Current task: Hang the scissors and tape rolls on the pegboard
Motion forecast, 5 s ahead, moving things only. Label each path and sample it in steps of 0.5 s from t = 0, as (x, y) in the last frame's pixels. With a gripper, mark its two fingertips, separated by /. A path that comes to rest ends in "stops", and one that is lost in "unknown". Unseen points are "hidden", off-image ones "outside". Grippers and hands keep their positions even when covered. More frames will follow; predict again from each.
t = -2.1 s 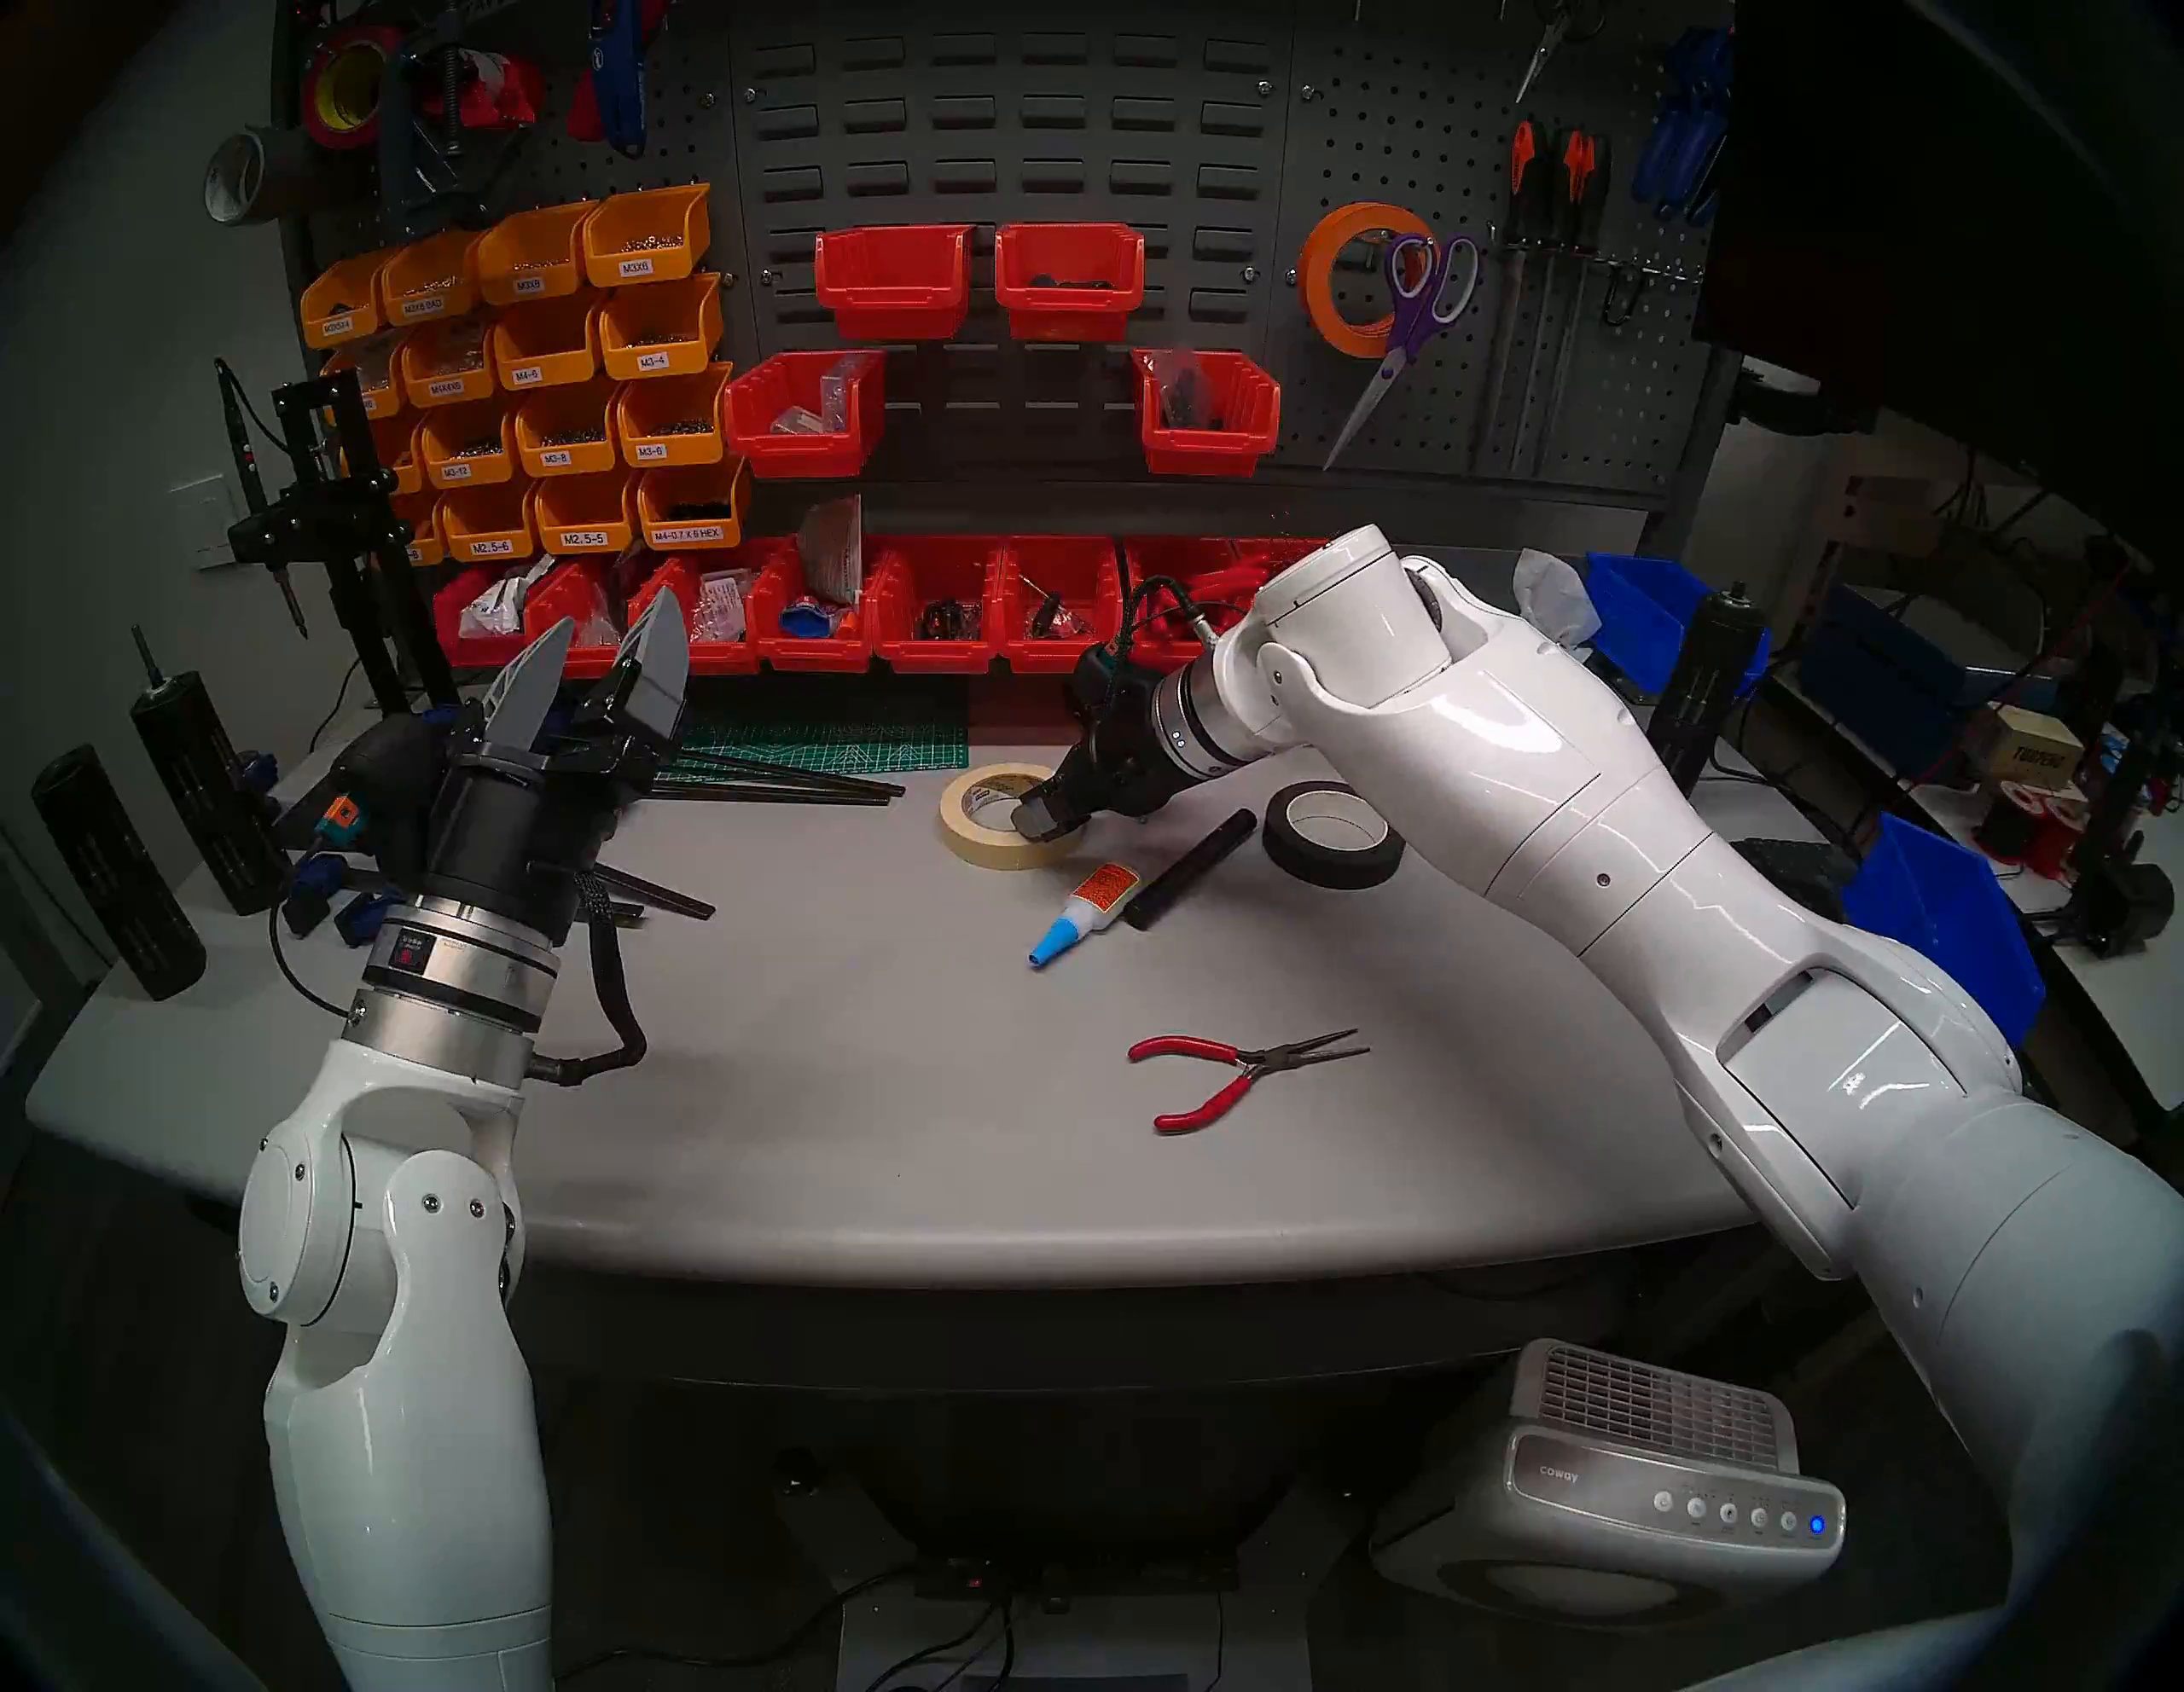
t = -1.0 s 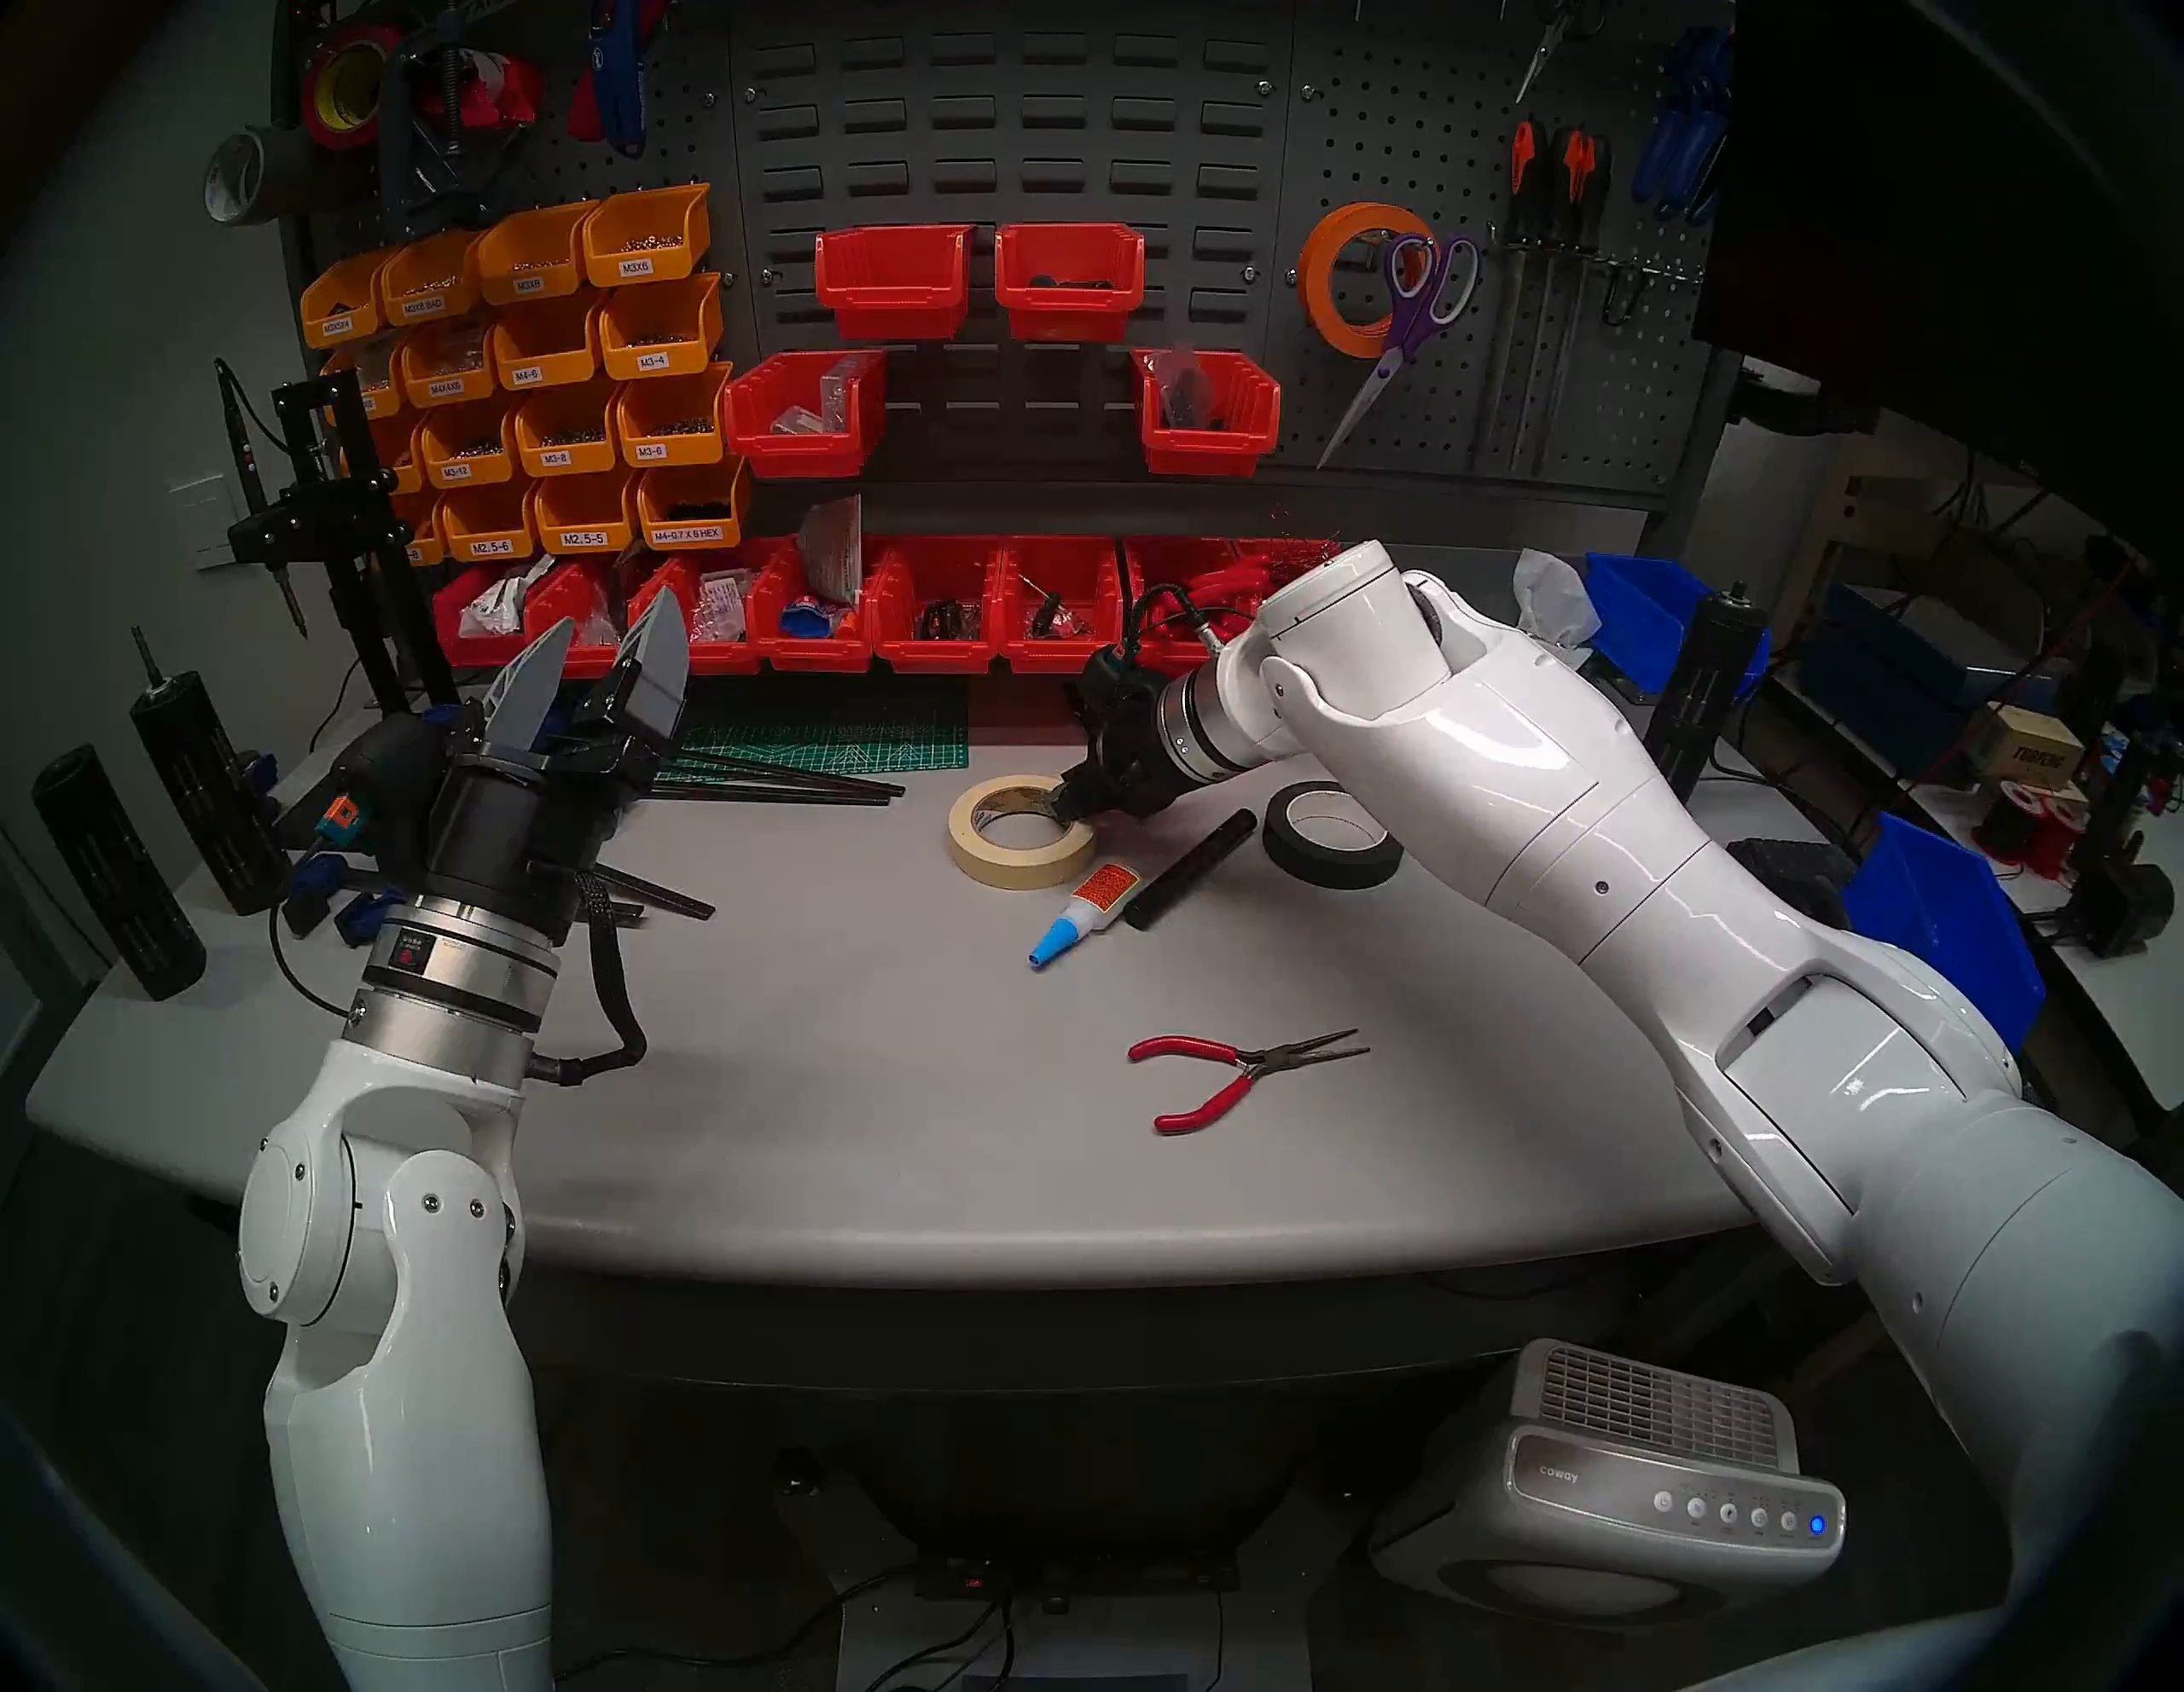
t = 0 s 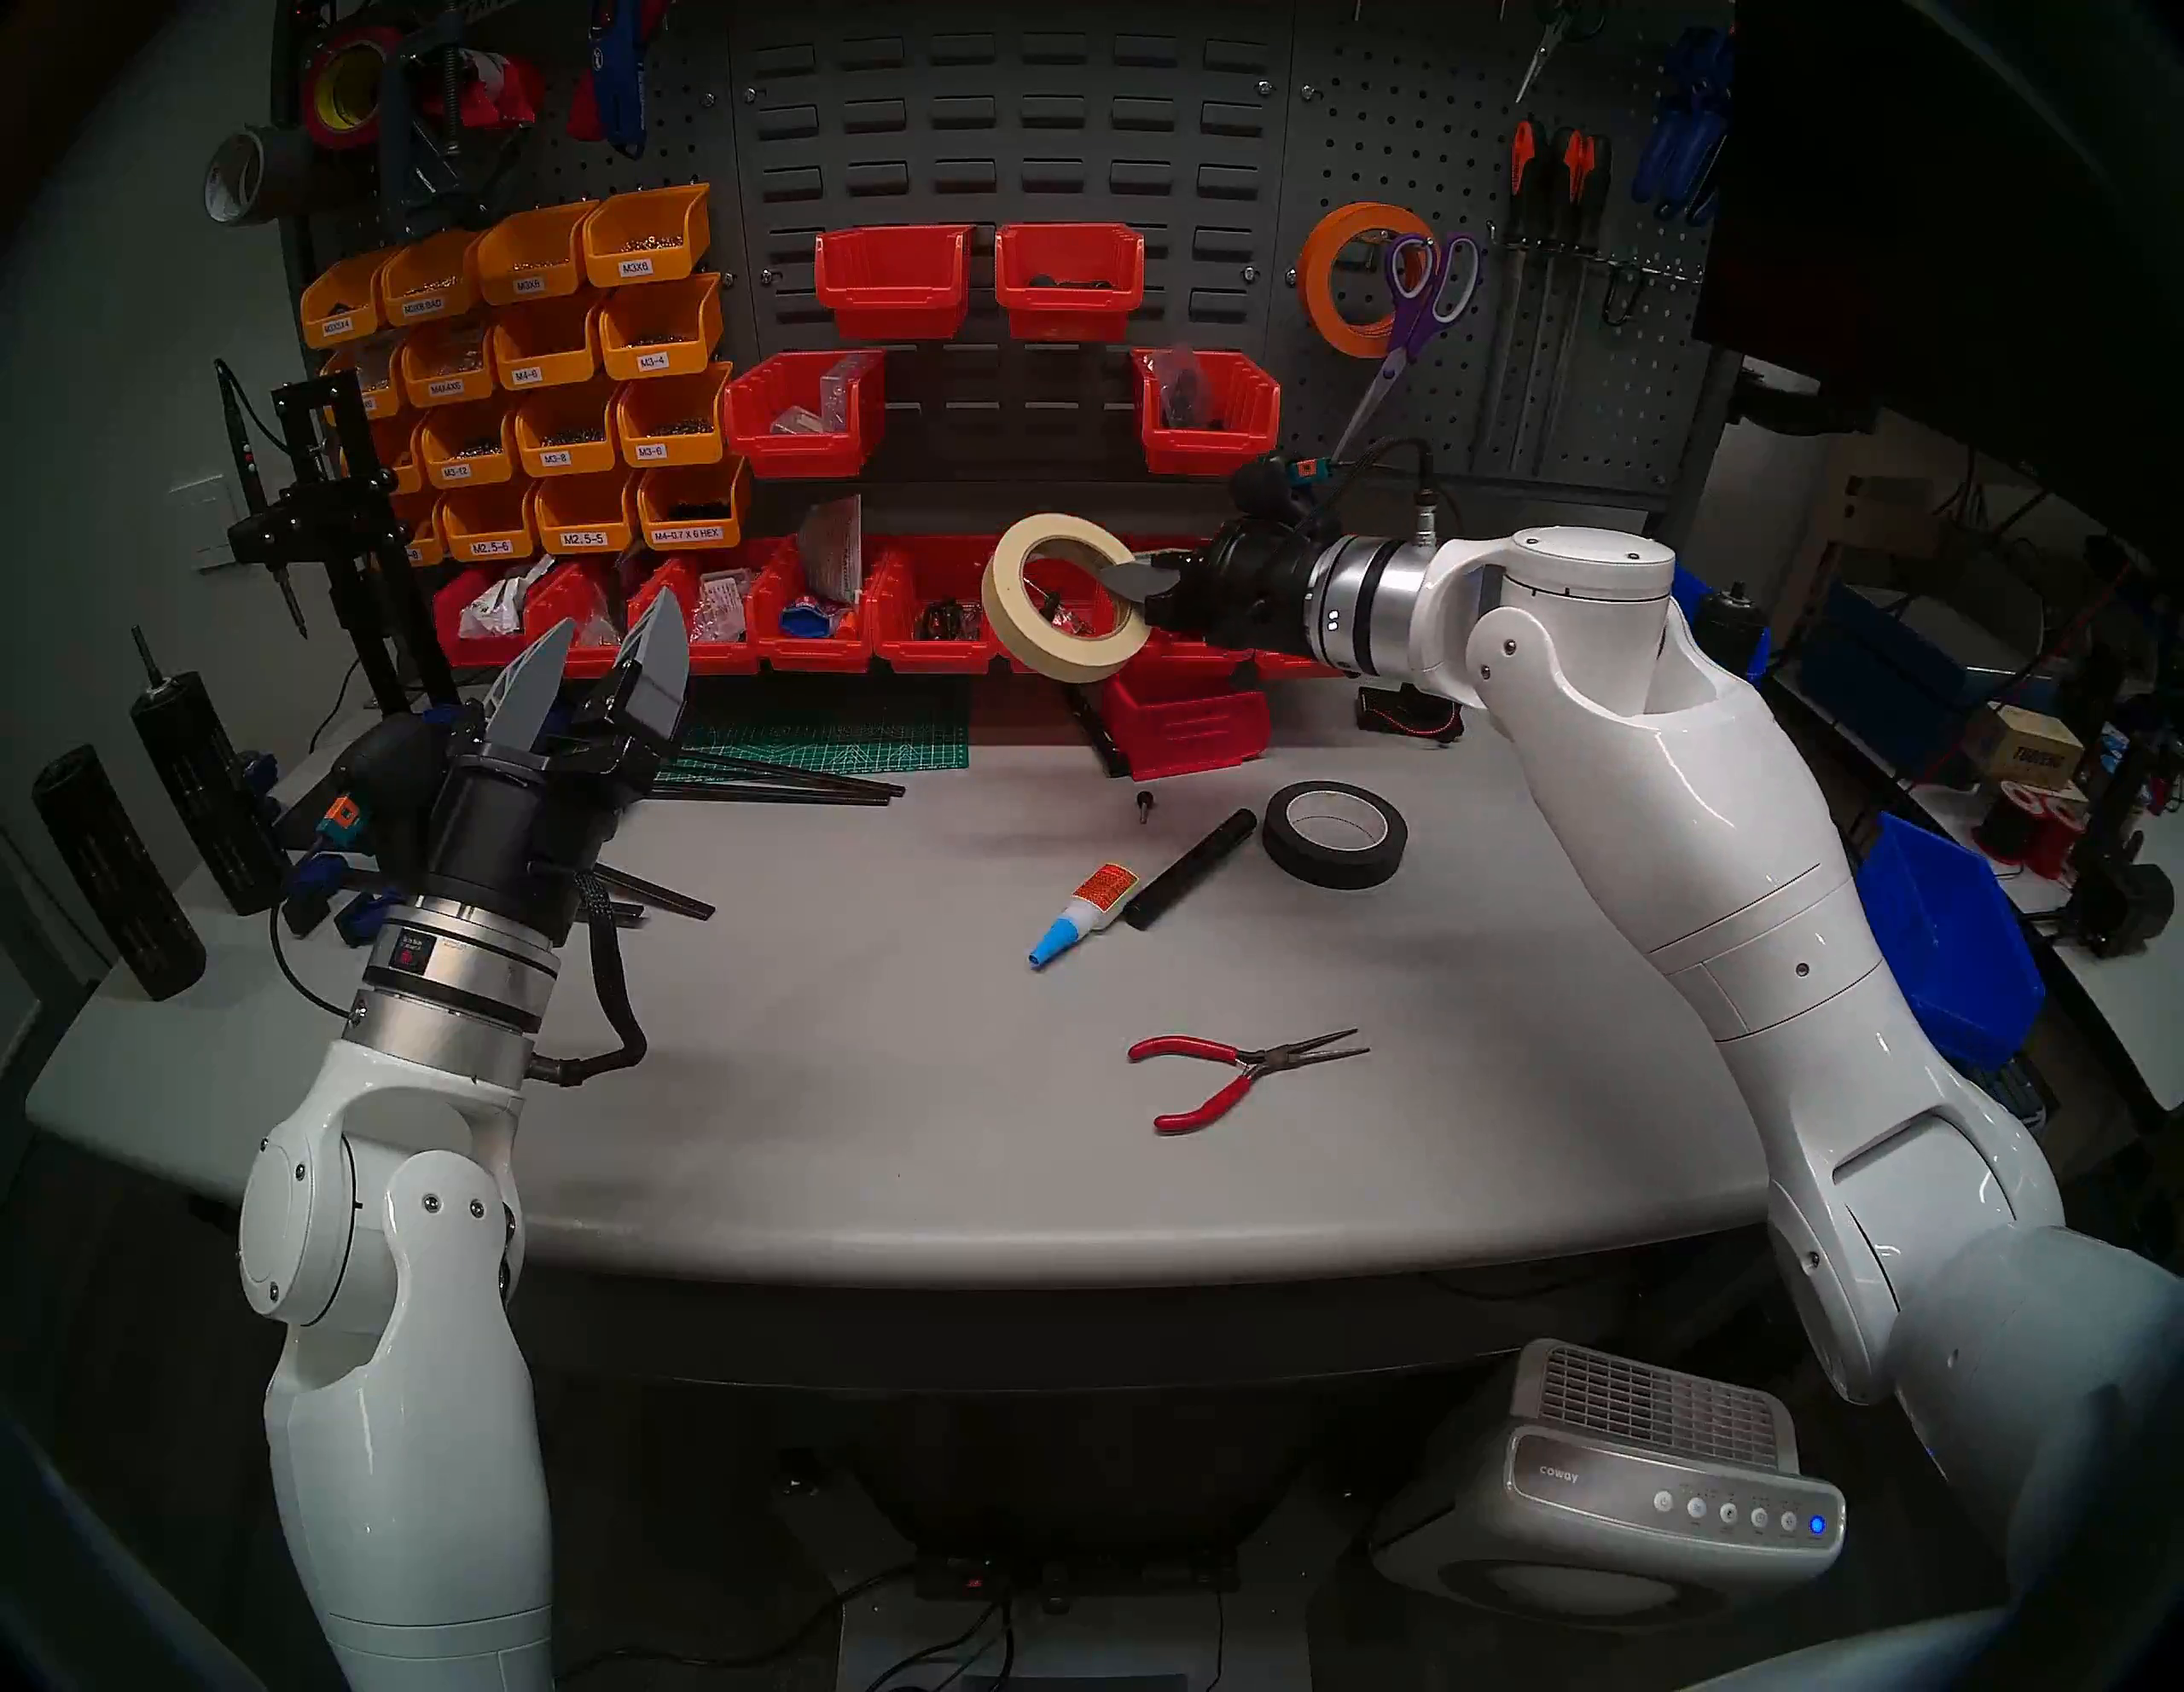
beige masking tape roll: (1065, 597) (1199, 428) (1375, 334) (1457, 375) (1481, 344) (1476, 317) (1471, 289) (1462, 270) (1447, 264) (1432, 258) (1416, 258)
robot's right gripper: (1161, 581)/(1154, 583) (1312, 414)/(1305, 415) (1493, 355)/(1485, 356) (1569, 411)/(1561, 411) (1589, 387)/(1581, 385) (1598, 347)/(1591, 345) (1577, 316)/(1569, 314) (1575, 295)/(1567, 293) (1540, 316)/(1533, 314) (1527, 277)/(1520, 275) (1498, 289)/(1490, 288)

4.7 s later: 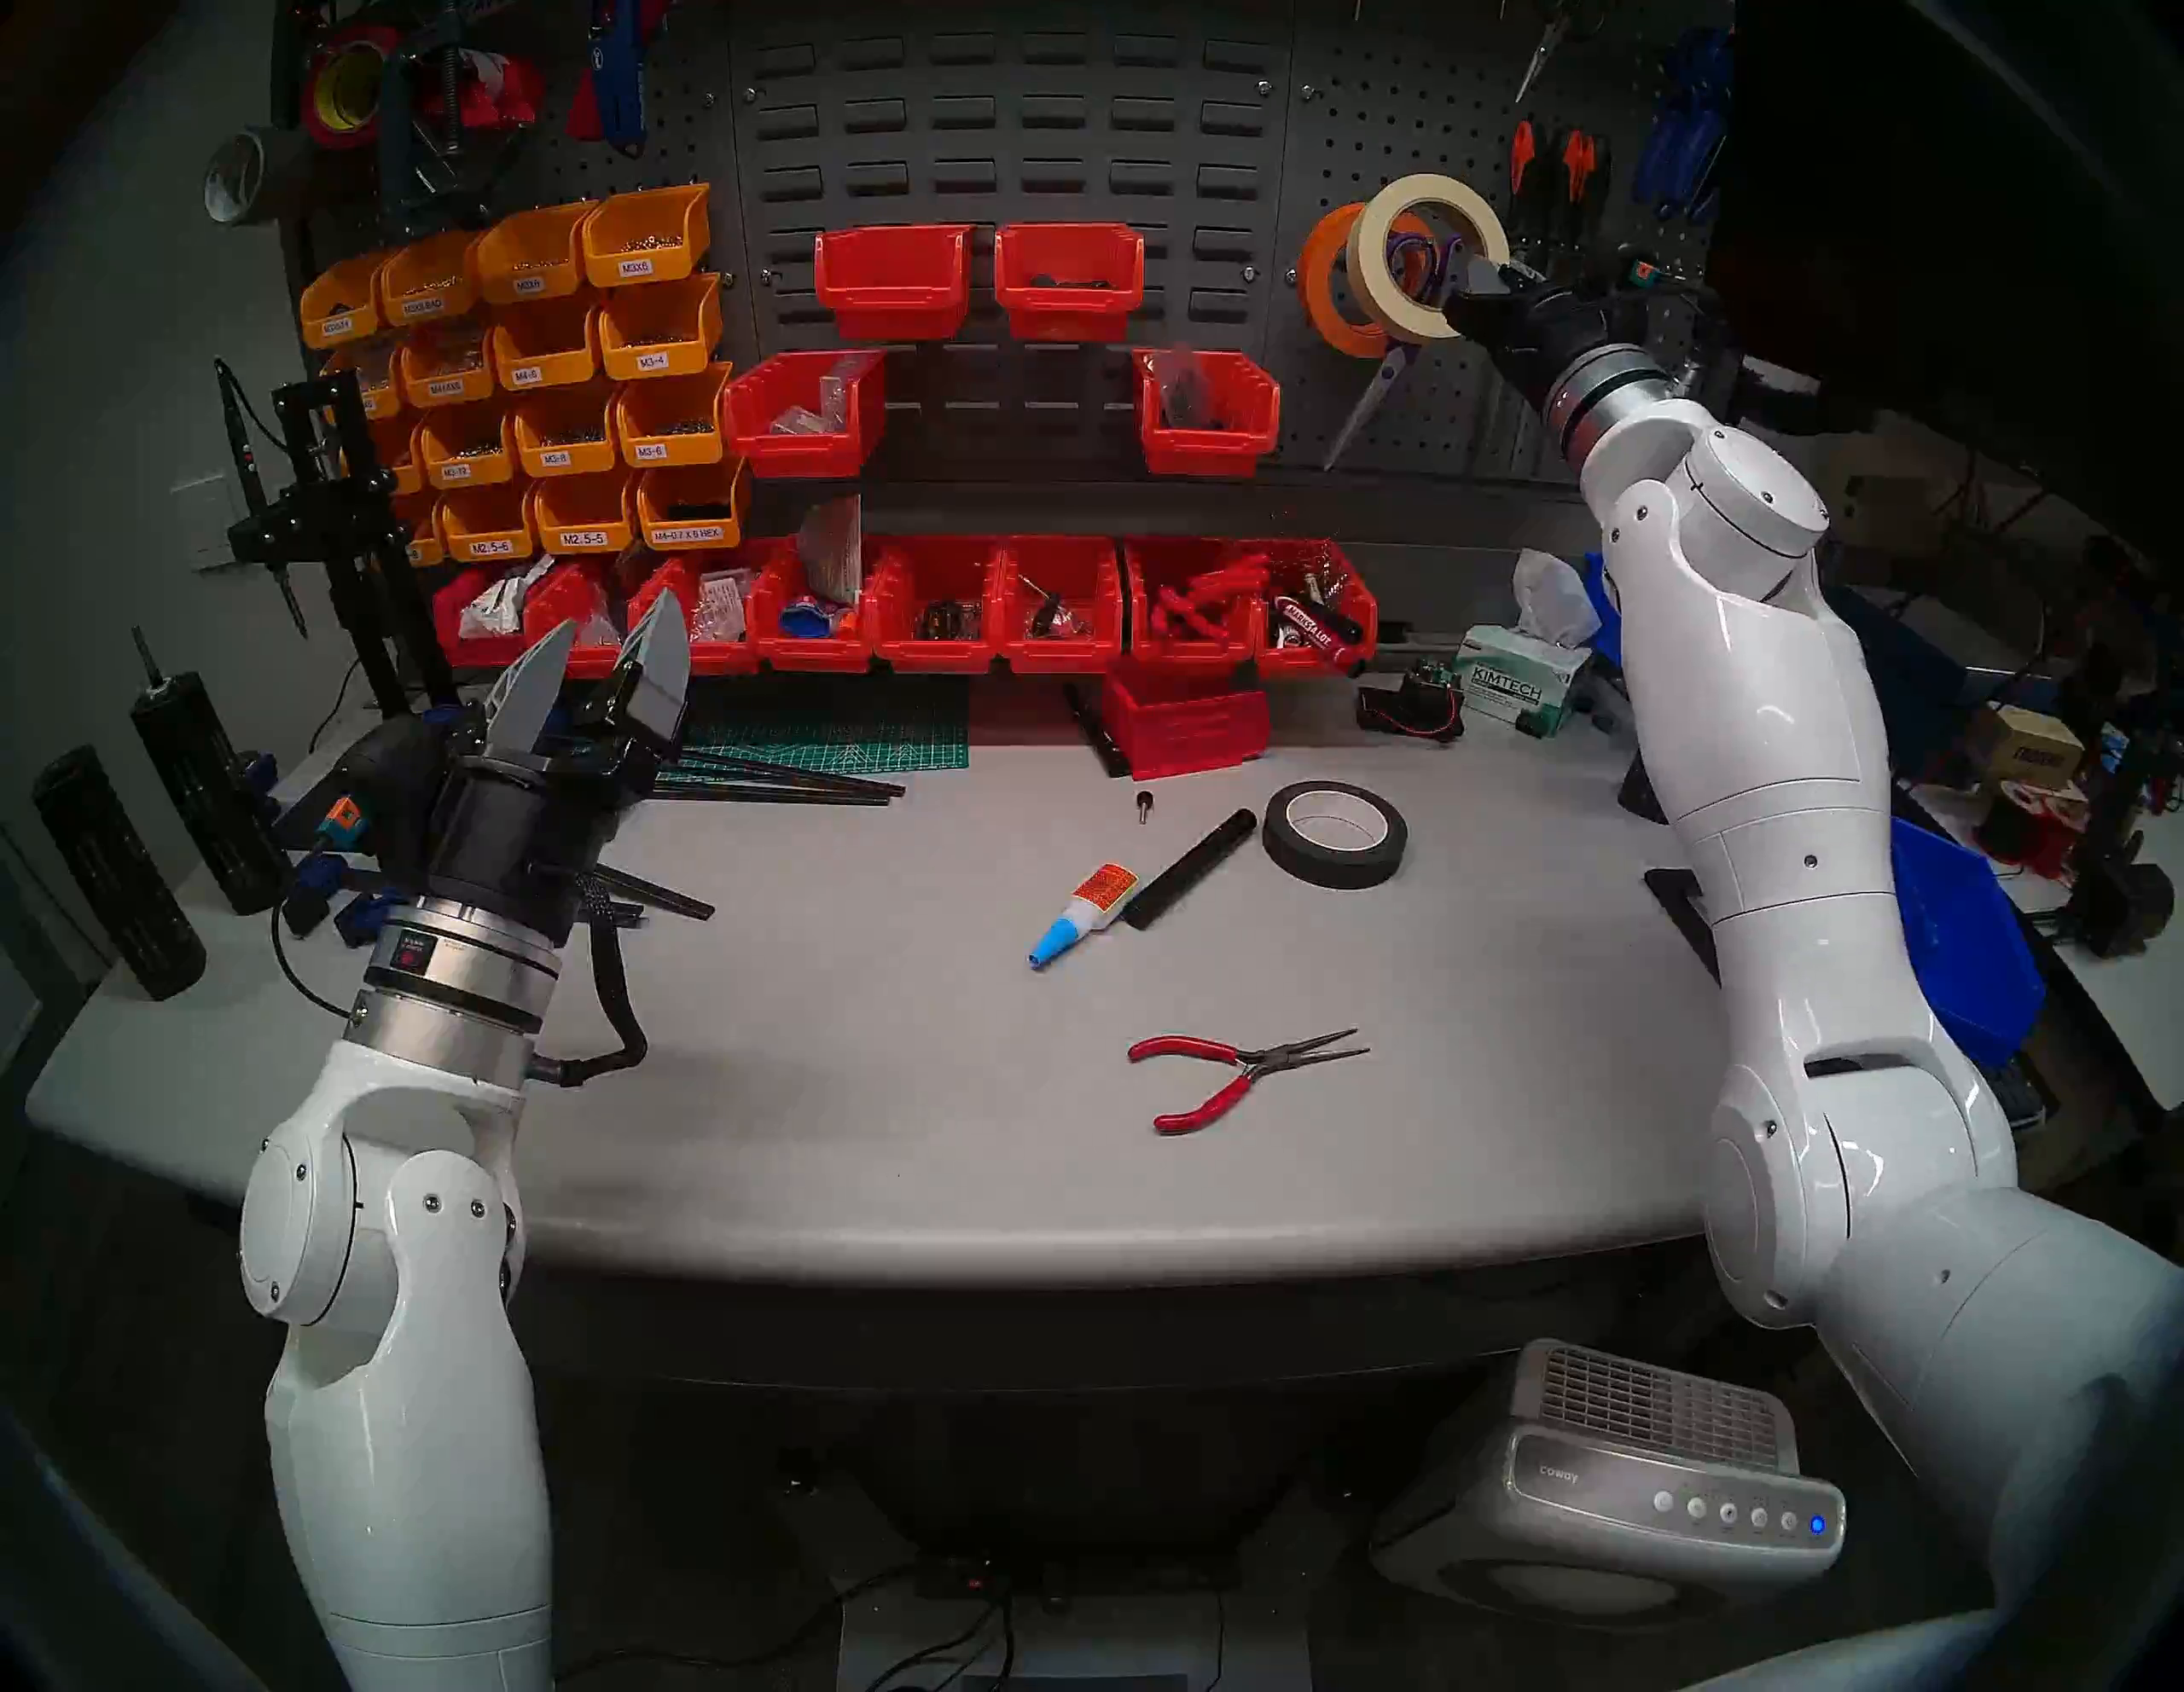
beige masking tape roll: (1426, 256) (1409, 260) (1392, 264) (1387, 270) stops
robot's right gripper: (1523, 281)/(1516, 278) (1480, 284)/(1473, 283) (1471, 277)/(1464, 276) (1485, 290)/(1478, 290) (1520, 299)/(1488, 297) (1556, 316)/(1472, 311) (1584, 302)/(1486, 295) (1601, 308)/(1502, 303) (1573, 360)/(1472, 367) (1581, 430)/(1471, 440) (1640, 515)/(1520, 512)

